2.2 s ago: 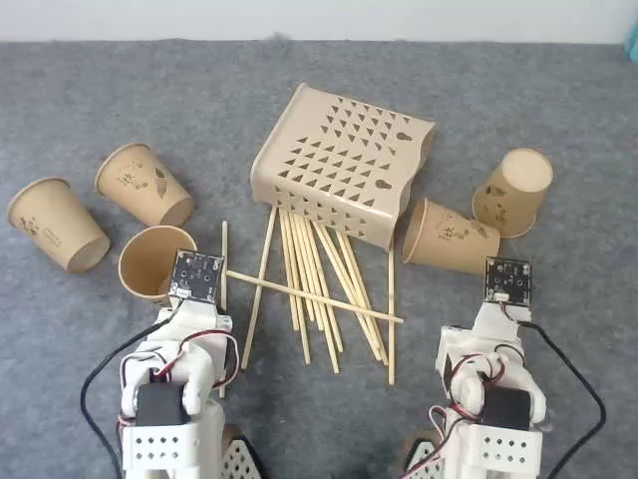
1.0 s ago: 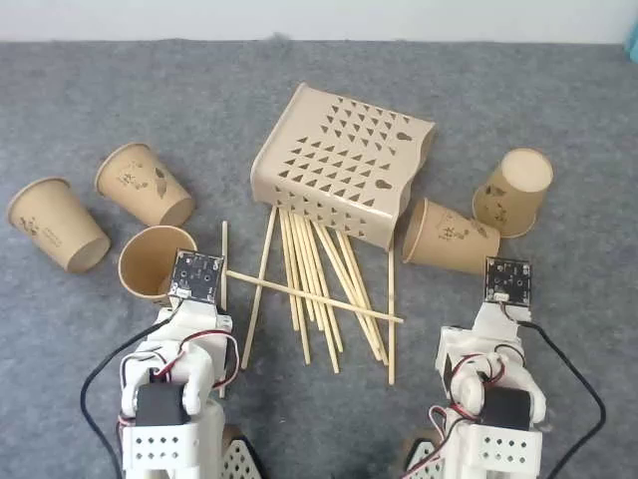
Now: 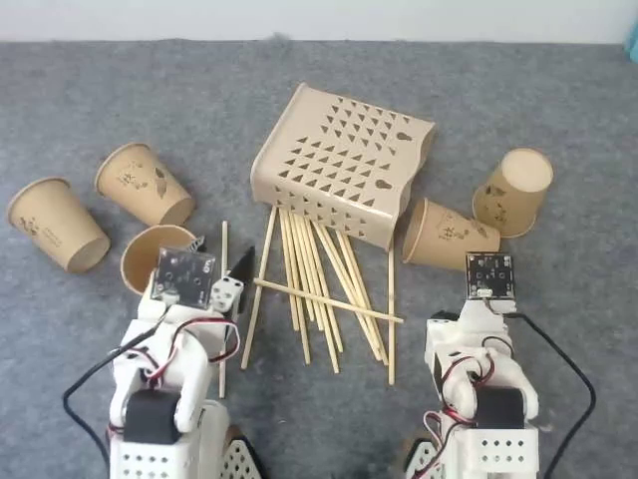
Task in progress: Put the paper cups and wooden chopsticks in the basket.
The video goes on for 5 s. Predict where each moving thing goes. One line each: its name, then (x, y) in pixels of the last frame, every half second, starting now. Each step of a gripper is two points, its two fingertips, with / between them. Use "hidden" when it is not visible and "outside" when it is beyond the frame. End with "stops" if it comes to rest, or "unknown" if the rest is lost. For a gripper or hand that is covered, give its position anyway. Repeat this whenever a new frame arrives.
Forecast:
beige plastic basket: (343, 166) (343, 166) (343, 166) (341, 159) (339, 152) (338, 150) (338, 150) (338, 150) (338, 150) (330, 145) (317, 138)
brown paper cup: (450, 237) (450, 237) (450, 237) (449, 236) (449, 234) (449, 234) (449, 234) (449, 234) (449, 224) (452, 224) (458, 236)
left gripper: (201, 237)/(253, 246) (266, 221)/(319, 237) (347, 212)/(399, 236) (324, 207)/(371, 226) (300, 203)/(342, 216) (212, 230)/(244, 231) (146, 251)/(181, 239) (138, 250)/(178, 236) (135, 242)/(176, 228) (133, 237)/(174, 224) (133, 237)/(174, 224)
right gripper: (444, 313)/(471, 317) (444, 313)/(471, 317) (444, 313)/(471, 317) (447, 313)/(473, 317) (449, 313)/(476, 317) (472, 286)/(498, 295) (449, 246)/(485, 255) (414, 220)/(453, 226) (387, 194)/(431, 208) (360, 181)/(408, 197) (337, 180)/(384, 190)

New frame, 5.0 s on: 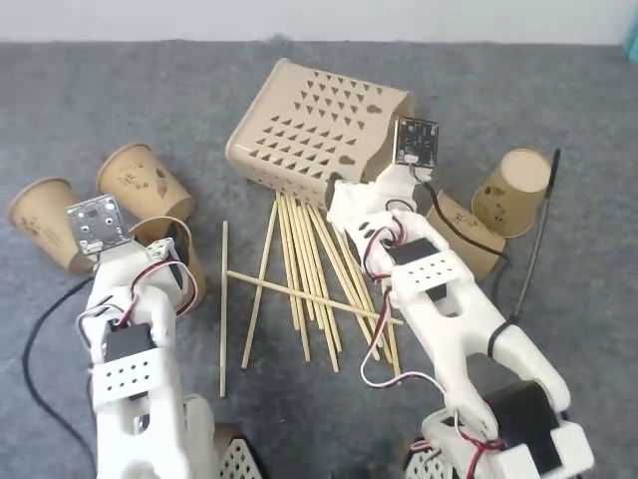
beige plastic basket: (317, 138) (338, 133) (356, 125) (335, 104) (306, 87) (286, 91) (273, 95) (272, 93) stops
right gripper: (337, 180)/(384, 190) (372, 156)/(388, 158) (380, 124)/(392, 127) (340, 103)/(352, 104) (301, 98)/(313, 98) (287, 107)/(305, 104) (287, 110)/(309, 109) (302, 105)/(321, 109) (304, 101)/(322, 106) (306, 95)/(328, 102) (304, 93)/(325, 100)

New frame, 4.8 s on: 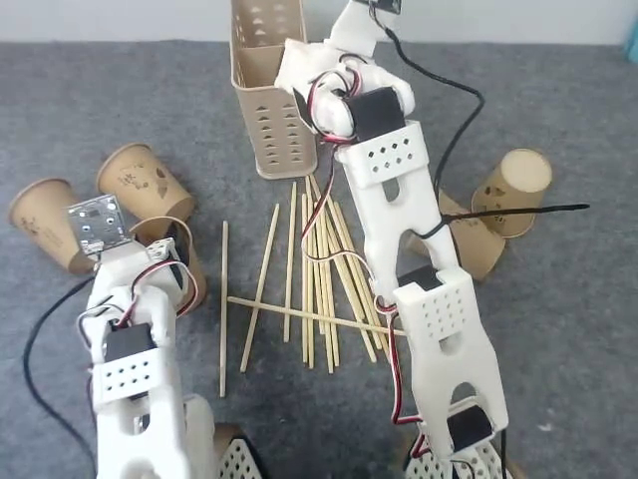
beige plastic basket: (274, 89) (268, 89) (280, 105) (274, 109) (282, 105) (277, 119) (271, 133) (295, 128) (301, 131) (303, 126) (303, 126)
pile of wooden chopsticks: (331, 280) (331, 280) (335, 281) (335, 281) (335, 281) (335, 281) (335, 281) (346, 281) stops
right gripper: (305, 88)/(327, 96) (302, 102)/(321, 106) (321, 108)/(337, 106) (319, 110)/(333, 104) (331, 102)/(345, 102) (335, 109)/(348, 109) (339, 117)/(351, 117) (369, 112)/(381, 112) (375, 110)/(386, 110) (369, 98)/(393, 102) (387, 138)/(411, 141)

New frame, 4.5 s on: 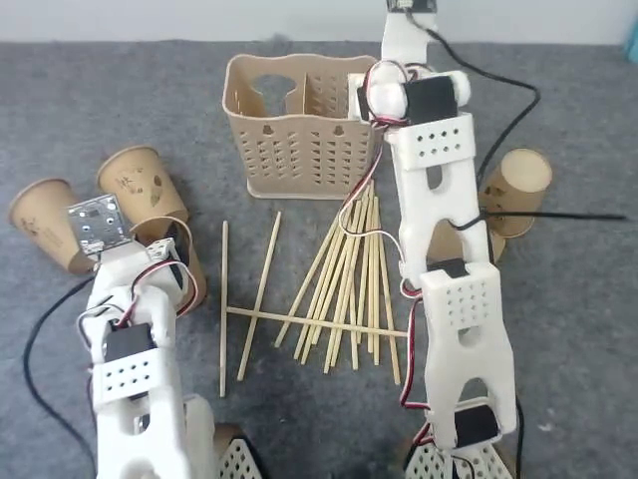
brown paper cup: (458, 236) (458, 236) (458, 236) (459, 235) (469, 233) (514, 230) (553, 236) (572, 245) (581, 249) (583, 250) (569, 195)
left gripper: (133, 237)/(174, 224) (133, 237)/(174, 224) (133, 237)/(174, 224) (135, 238)/(173, 225) (147, 239)/(168, 233) (152, 239)/(165, 237) (152, 239)/(165, 237) (152, 239)/(165, 237) (155, 239)/(170, 235) stops
right gripper: (369, 98)/(393, 102) (387, 138)/(411, 141) (406, 179)/(430, 180) (421, 212)/(444, 212) (425, 216)/(439, 216) (482, 219)/(492, 220) (545, 230)/(555, 233) (590, 247)/(600, 252) (610, 253)/(620, 259) (610, 251)/(620, 257) (601, 192)/(611, 197)

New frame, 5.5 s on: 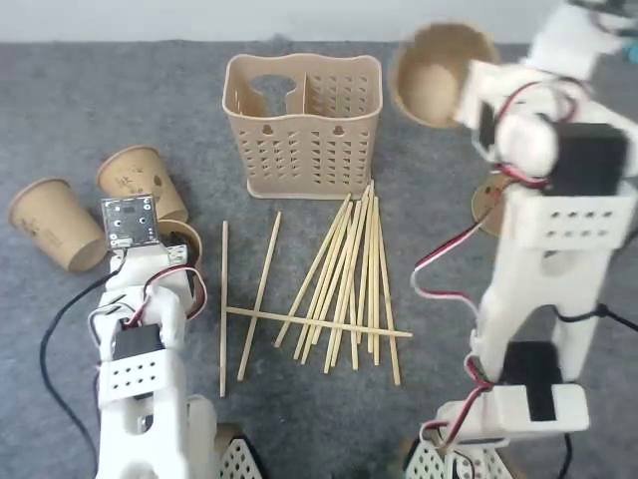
brown paper cup: (445, 77) (359, 48) (346, 78) (337, 101) stops
brown paper cup: (511, 194) (511, 194) (511, 194) (511, 194) (511, 194) (514, 193) (532, 194) (566, 210) (575, 224) (582, 239) (616, 287)
right gripper: (484, 84)/(496, 87) (395, 54)/(407, 56) (375, 78)/(387, 80) (447, 92)/(482, 96) (533, 160)/(570, 174) (541, 168)/(577, 184) (570, 184)/(602, 204) (604, 212)/(629, 233) (571, 195)/(603, 211) (559, 202)/(591, 216) (600, 249)/(626, 271)

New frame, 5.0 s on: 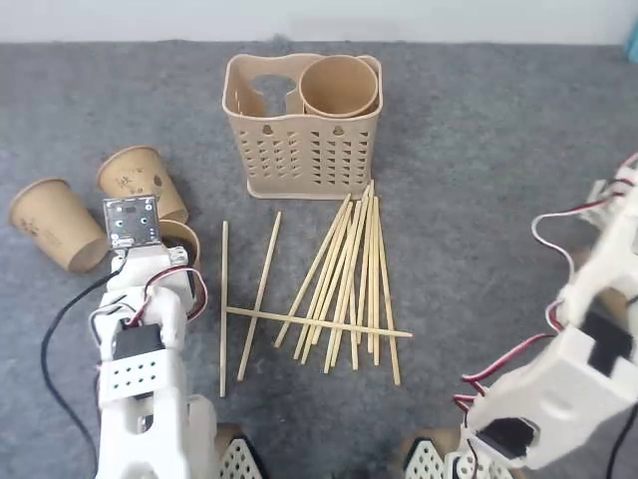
brown paper cup: (616, 287) hidden hidden hidden hidden hidden (636, 325) (625, 311) (620, 303) (624, 303) (630, 307)
right gripper: (600, 249)/(626, 271) outside outside outside outside outside outside (618, 261)/(636, 283) (606, 249)/(632, 271) (614, 255)/(635, 275) (624, 263)/(636, 281)

